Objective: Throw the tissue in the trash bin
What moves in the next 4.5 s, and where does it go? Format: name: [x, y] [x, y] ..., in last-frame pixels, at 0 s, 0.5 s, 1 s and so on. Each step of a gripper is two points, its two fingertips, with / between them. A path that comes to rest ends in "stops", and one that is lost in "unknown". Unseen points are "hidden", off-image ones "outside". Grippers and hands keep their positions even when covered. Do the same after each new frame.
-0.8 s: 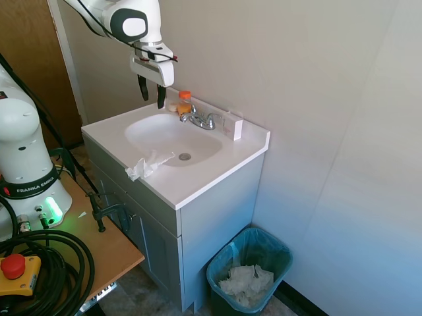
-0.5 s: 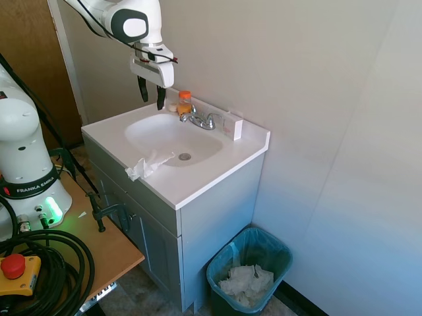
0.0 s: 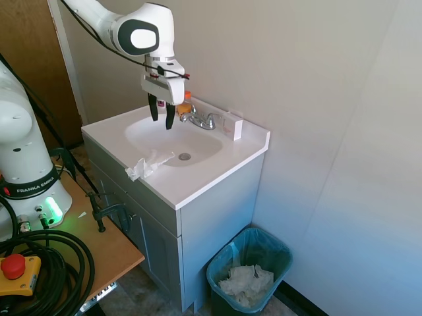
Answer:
crumpled white tissue: [148, 165] [148, 165] [148, 167] [147, 167] [149, 165] [152, 163] [173, 133] [222, 151] [234, 167] [237, 181]
black two-finger robot gripper: [156, 121]/[168, 130] [148, 143]/[162, 152] [151, 159]/[165, 170] [153, 162]/[165, 170] [156, 162]/[164, 167] [159, 162]/[162, 164] [182, 130]/[185, 133] [231, 146]/[234, 149] [245, 163]/[247, 166] [250, 179]/[252, 182]

